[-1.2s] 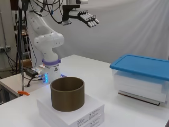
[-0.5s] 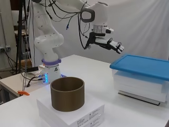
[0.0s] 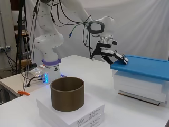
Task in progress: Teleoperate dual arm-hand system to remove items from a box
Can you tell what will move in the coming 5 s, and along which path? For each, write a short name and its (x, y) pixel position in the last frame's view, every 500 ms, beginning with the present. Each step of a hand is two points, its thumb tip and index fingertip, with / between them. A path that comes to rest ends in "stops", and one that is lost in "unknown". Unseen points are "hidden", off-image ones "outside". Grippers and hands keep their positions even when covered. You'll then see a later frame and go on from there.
blue plastic lid: (144, 66) (144, 67) (149, 54) (128, 51) (106, 49) (84, 47) (80, 53) (75, 60) (74, 62) stops
clear plastic bin with white paper stacks: (142, 80) (142, 80) (142, 79) (142, 78) (142, 77) stops
red snack packet: hidden hidden (142, 70) (140, 70) (139, 69) (138, 68) (138, 68) (138, 68) (136, 68) (111, 49) (82, 38)
five-fingered robot hand: (112, 64)/(127, 60) (114, 63)/(128, 57) (122, 39)/(135, 35) (110, 34)/(123, 29) (97, 28)/(110, 22) (84, 23)/(98, 15) (101, 34)/(116, 31) (118, 45)/(134, 47) (129, 62)/(144, 64) (107, 47)/(119, 48) (80, 36)/(88, 36)

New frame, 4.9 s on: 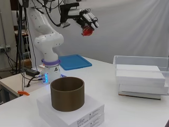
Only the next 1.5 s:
red snack packet: (87, 30) (64, 68) (76, 74) (71, 91)
five-fingered robot hand: (84, 28)/(93, 28) (63, 67)/(73, 66) (74, 73)/(83, 73) (78, 78)/(90, 79)

